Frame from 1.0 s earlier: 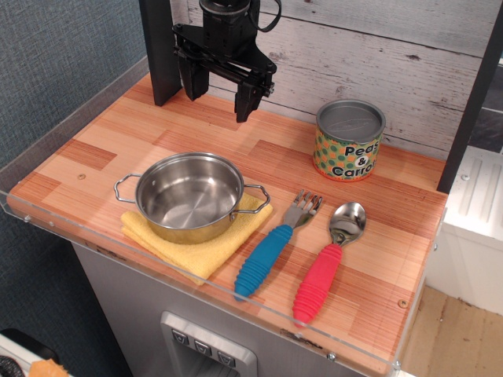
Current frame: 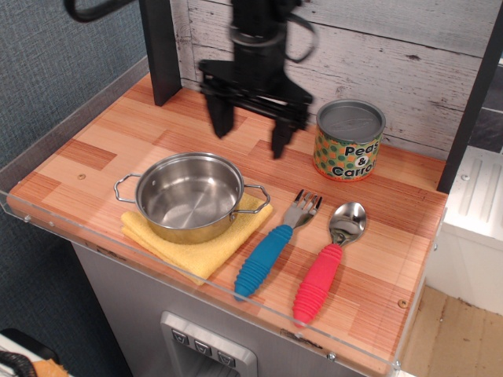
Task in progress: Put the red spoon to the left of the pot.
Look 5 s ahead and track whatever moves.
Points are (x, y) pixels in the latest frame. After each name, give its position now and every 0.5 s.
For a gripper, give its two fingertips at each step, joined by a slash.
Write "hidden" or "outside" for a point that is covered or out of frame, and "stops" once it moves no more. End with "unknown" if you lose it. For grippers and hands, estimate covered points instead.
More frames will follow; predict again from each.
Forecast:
spoon with red handle: (329, 263) (329, 263) (329, 263) (329, 263) (329, 263) (338, 268) (325, 259) (296, 209) (228, 158) (176, 130) (137, 131)
black robot gripper: (222, 137)/(277, 157) (271, 184)/(332, 205) (301, 221)/(364, 247) (308, 244)/(369, 271) (311, 258)/(369, 284) (328, 260)/(361, 276) (317, 251)/(344, 264) (291, 199)/(318, 210) (226, 148)/(249, 159) (176, 123)/(196, 134) (135, 124)/(155, 134)

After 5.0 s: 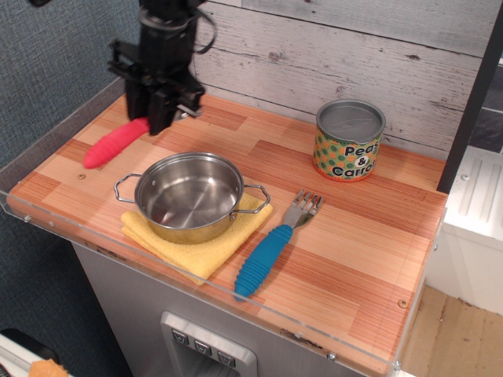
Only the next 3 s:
spoon with red handle: (137, 131) (115, 144) (115, 161) (113, 171) stops
black robot gripper: (135, 124)/(155, 134) (115, 135)/(134, 146) (113, 152)/(132, 163) (109, 162)/(131, 173) (105, 165)/(142, 177) (102, 148)/(147, 167) (108, 115)/(156, 131)

